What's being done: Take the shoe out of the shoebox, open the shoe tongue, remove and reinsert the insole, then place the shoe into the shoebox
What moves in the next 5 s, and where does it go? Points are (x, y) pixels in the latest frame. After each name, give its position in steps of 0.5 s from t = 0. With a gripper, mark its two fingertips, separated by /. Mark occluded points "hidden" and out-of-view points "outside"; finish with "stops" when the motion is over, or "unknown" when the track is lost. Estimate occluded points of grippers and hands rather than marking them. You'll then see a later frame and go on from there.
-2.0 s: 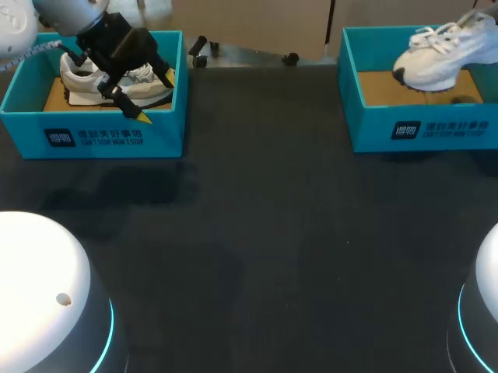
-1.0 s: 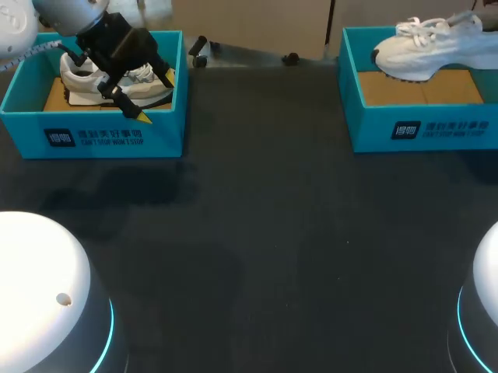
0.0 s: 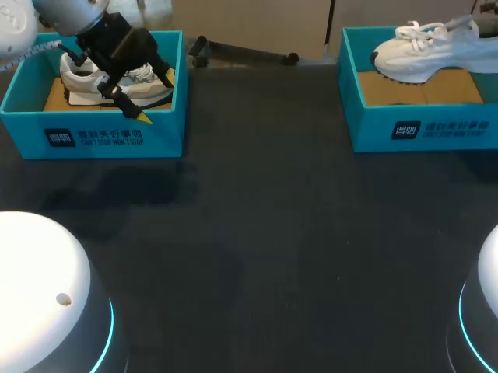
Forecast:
white sneaker: (442, 51) (440, 60) (437, 67) (437, 75) (436, 81) (435, 87) (434, 93) (434, 100) (435, 103) stops
robot's right gripper: outside outside outside outside outside outside outside outside outside (493, 104)/outside (492, 97)/outside

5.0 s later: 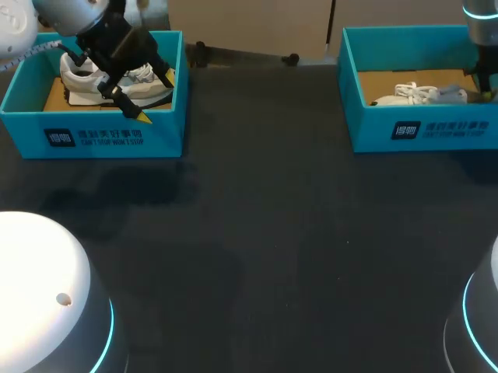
robot's left gripper: (169, 89)/(149, 121) (169, 89)/(149, 121) (169, 89)/(149, 121) (169, 89)/(149, 121) (169, 89)/(149, 121) (157, 80)/(128, 110) (128, 64)/(91, 84) (112, 67)/(73, 73) (114, 67)/(75, 72) (97, 68)/(60, 71) (79, 61)/(43, 57)
robot's right gripper: (492, 97)/outside (486, 88)/outside (469, 86)/(495, 81) (447, 94)/(475, 90) (437, 91)/(479, 85) stops

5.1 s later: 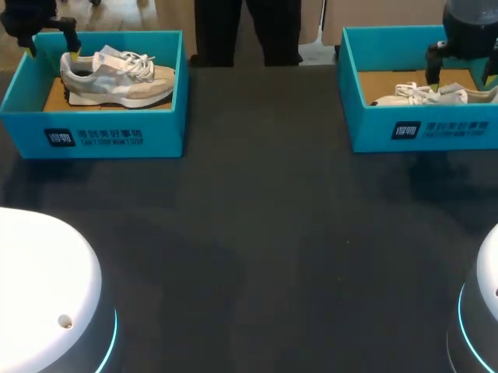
beige and white sneaker: (116, 79) (116, 79) (116, 79) (116, 79) (116, 79) (116, 79) (116, 79) (116, 79) (116, 79) (113, 76) (109, 70)
robot's left gripper: (73, 60)/(37, 57) (70, 51)/(36, 45) (66, 48)/(33, 43) (69, 47)/(36, 41) (66, 47)/(33, 40) (72, 53)/(40, 45) (77, 60)/(50, 54) (76, 66)/(55, 62) (78, 76)/(57, 73) (76, 82)/(62, 82) (69, 81)/(64, 80)

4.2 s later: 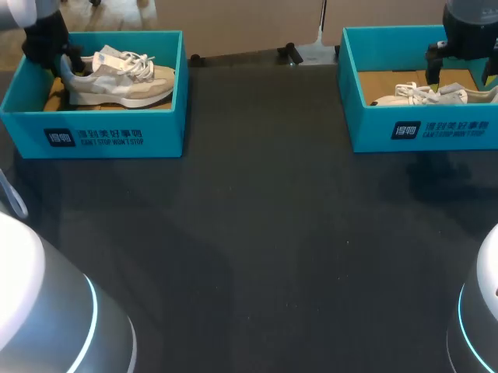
beige and white sneaker: (116, 79) (112, 74) (108, 68) (102, 60) (93, 42) (80, 26) (70, 14) (68, 9) (80, 12) (97, 22) (119, 39)
robot's left gripper: (79, 79)/(57, 77) (74, 82)/(62, 81) (68, 77)/(62, 76) (57, 59)/(52, 58) (41, 41)/(35, 40) (25, 26)/(19, 25) (5, 7)/outside (5, 5)/outside (17, 8)/(9, 7) (30, 20)/(22, 19) (50, 37)/(42, 36)

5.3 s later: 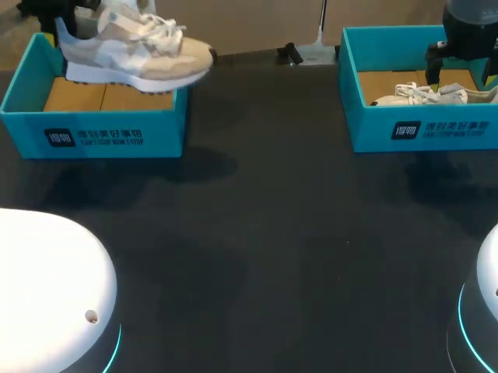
beige and white sneaker: (134, 53) (161, 75) (188, 98) (197, 104) (207, 109) (241, 135) (273, 156) (282, 179) (274, 206) (273, 224) (272, 230)
robot's left gripper: (64, 46)/(57, 45) (89, 68)/(81, 67) (115, 97)/(107, 96) (119, 104)/(111, 103) (132, 114)/(123, 114) (162, 142)/(153, 142) (192, 161)/(183, 161) (206, 183)/(198, 184) (200, 207)/(193, 207) (202, 228)/(195, 228) (206, 235)/(193, 235)

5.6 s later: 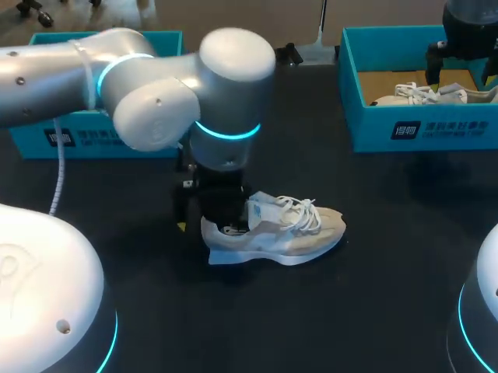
robot's left gripper: (226, 222)/(185, 227) (216, 201)/(175, 218) (192, 188)/(157, 215) (163, 189)/(132, 219) (162, 190)/(132, 221) (154, 182)/(130, 216) (134, 187)/(119, 223) (125, 193)/(115, 231) (124, 200)/(121, 238) (129, 209)/(129, 244) (129, 208)/(129, 243)

